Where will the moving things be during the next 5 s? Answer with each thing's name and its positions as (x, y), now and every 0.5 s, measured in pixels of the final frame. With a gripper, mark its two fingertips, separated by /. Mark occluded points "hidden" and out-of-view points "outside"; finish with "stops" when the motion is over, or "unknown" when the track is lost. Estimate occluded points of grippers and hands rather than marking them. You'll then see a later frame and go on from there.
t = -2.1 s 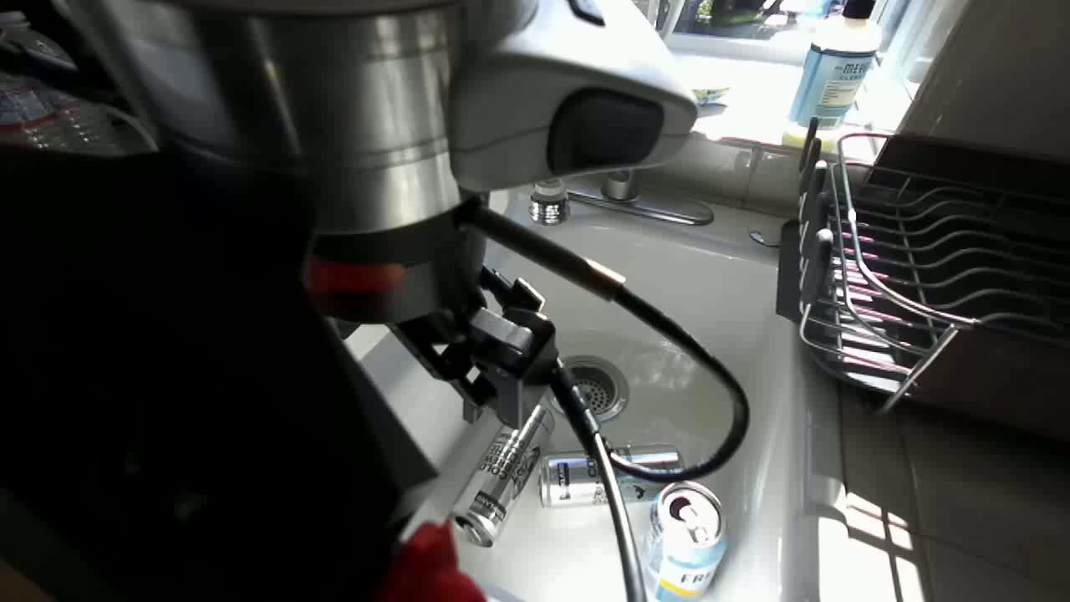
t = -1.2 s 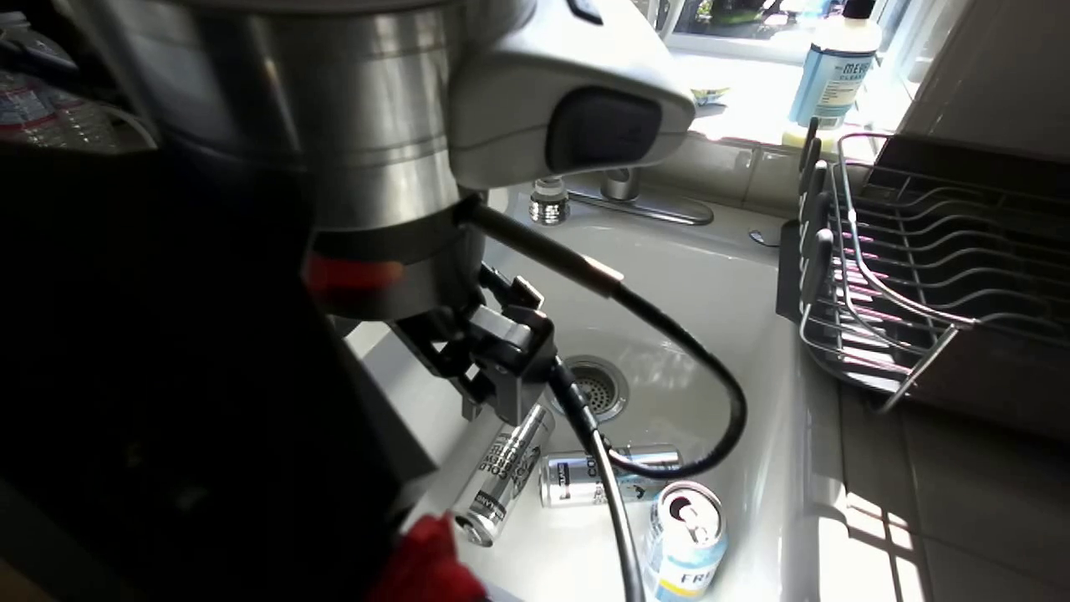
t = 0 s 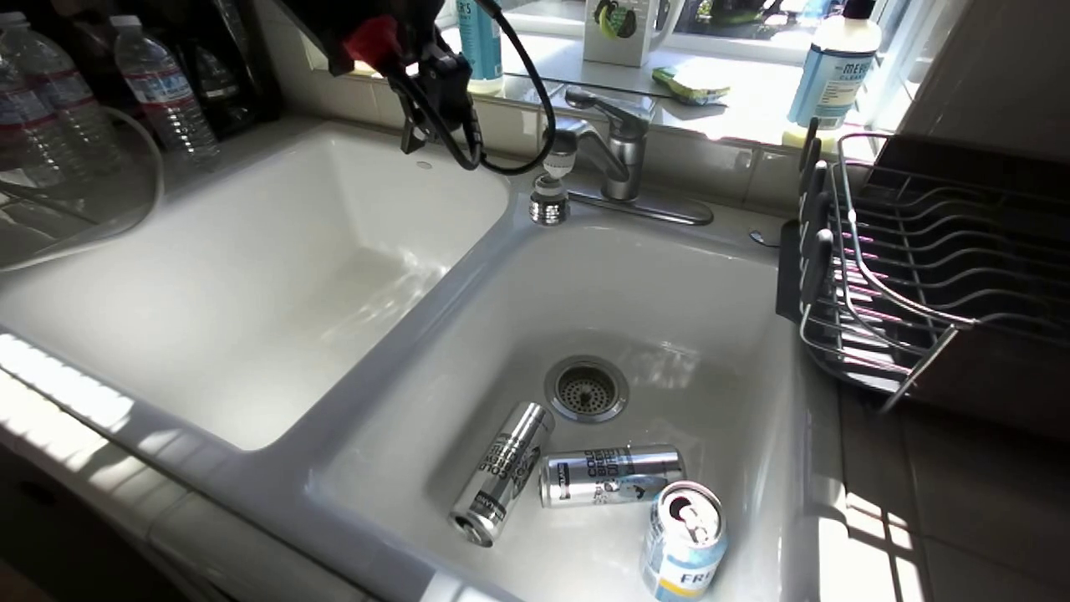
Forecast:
black robot gripper: (406, 152)/(475, 147) (413, 147)/(480, 145) (410, 122)/(475, 122) (398, 57)/(458, 58) (428, 57)/(488, 55) (442, 43)/(501, 44) (455, 31)/(513, 35) (457, 28)/(517, 33) (455, 28)/(512, 35) stops

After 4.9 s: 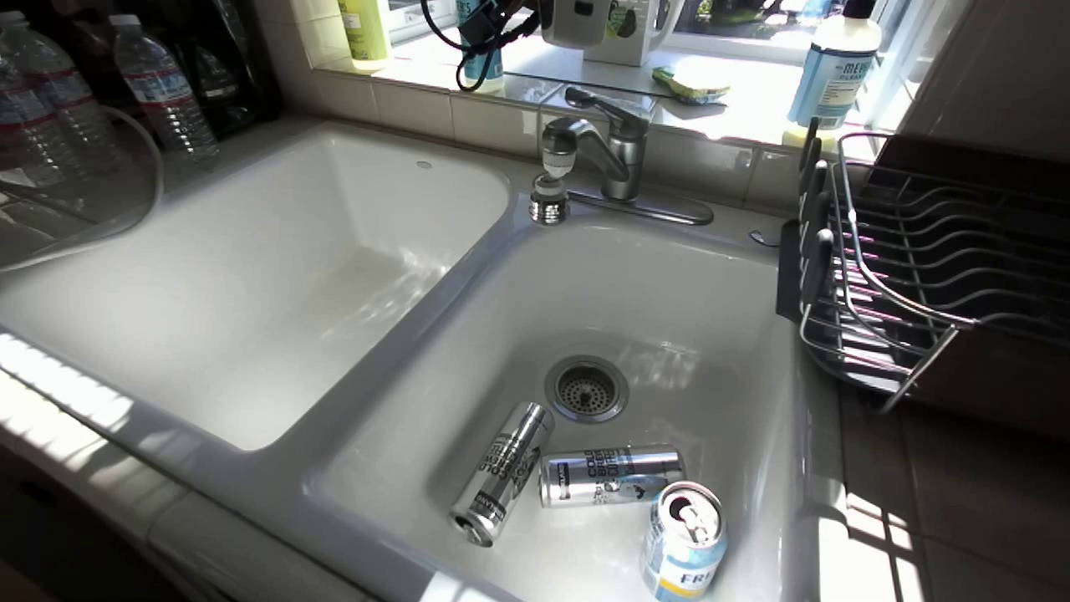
black robot gripper: (456, 28)/(508, 37) (456, 30)/(508, 38) (456, 30)/(508, 38) (456, 30)/(508, 38) (456, 30)/(508, 38) (457, 29)/(506, 37) (458, 29)/(503, 36) (459, 28)/(502, 35) (462, 27)/(504, 34) (463, 21)/(504, 28) (448, 19)/(486, 23)

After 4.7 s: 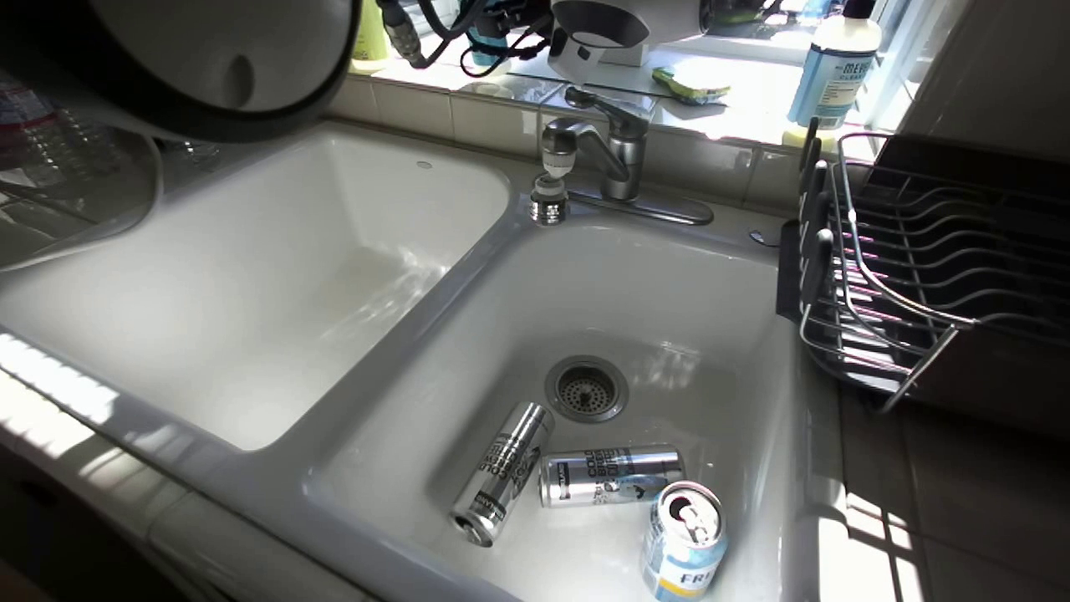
white dish soap bottle with teal label: (481, 13) (448, 13) (421, 17) (403, 25) (403, 37) (401, 41) (400, 45) (389, 48) (408, 35) stops
black robot gripper: (463, 17)/(503, 23) (434, 20)/(471, 23) (419, 31)/(445, 23) (414, 45)/(426, 23) (420, 56)/(428, 30) (422, 58)/(429, 32) (425, 60)/(430, 33) (415, 54)/(410, 32) (428, 32)/(410, 15) (425, 31)/(407, 13) (424, 23)/(402, 9)

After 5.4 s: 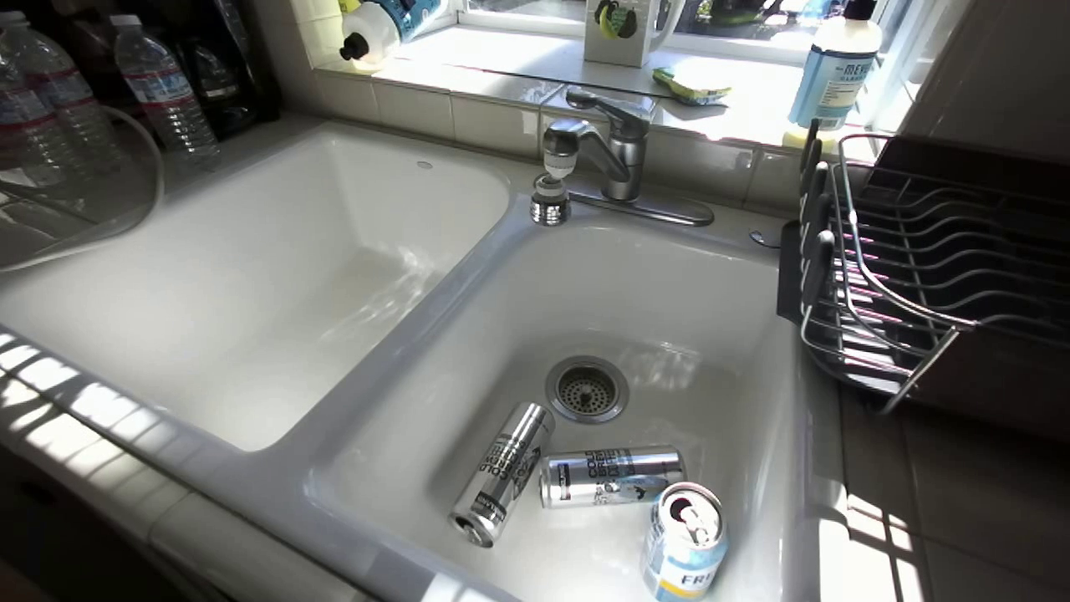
white dish soap bottle with teal label: (393, 20) (391, 19) (388, 17) (381, 17) (373, 23) (368, 32) (362, 29) (350, 28) (342, 37) (334, 46) (327, 50)
black robot gripper: (411, 8)/(383, 0) (411, 7)/(379, 0) (409, 4)/(374, 0) (402, 3)/(364, 1) (395, 8)/(351, 6) (390, 12)/(343, 13) (383, 9)/(337, 11) (370, 7)/(325, 12) (363, 16)/(317, 21) (356, 26)/(309, 31) (348, 30)/(302, 35)

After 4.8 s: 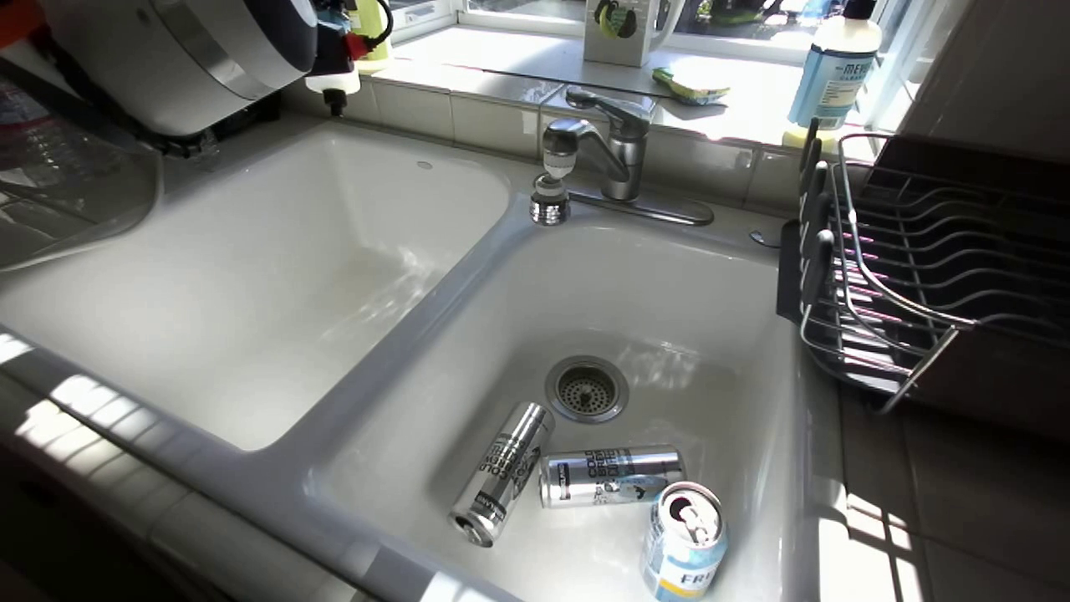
black robot gripper: (351, 32)/(304, 37) (344, 28)/(297, 33) (338, 32)/(291, 37) (334, 36)/(287, 41) (332, 38)/(285, 43) (330, 41)/(283, 46) (326, 42)/(279, 47) (320, 37)/(273, 42) (314, 40)/(267, 45) (318, 62)/(271, 67) (321, 69)/(274, 74)

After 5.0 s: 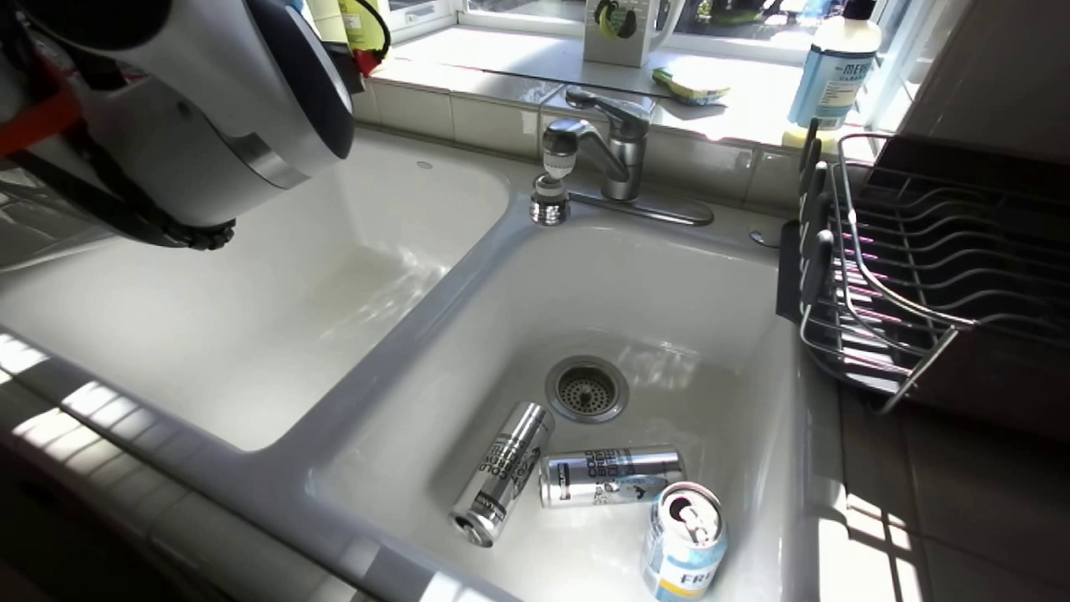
black robot gripper: (321, 69)/(274, 74) (322, 70)/(275, 75) (323, 72)/(276, 77) (321, 70)/(274, 75) (321, 73)/(274, 78) (319, 69)/(273, 74) (319, 69)/(273, 74) (319, 69)/(273, 74) (320, 62)/(274, 67) (329, 46)/(283, 52) (352, 31)/(304, 37)

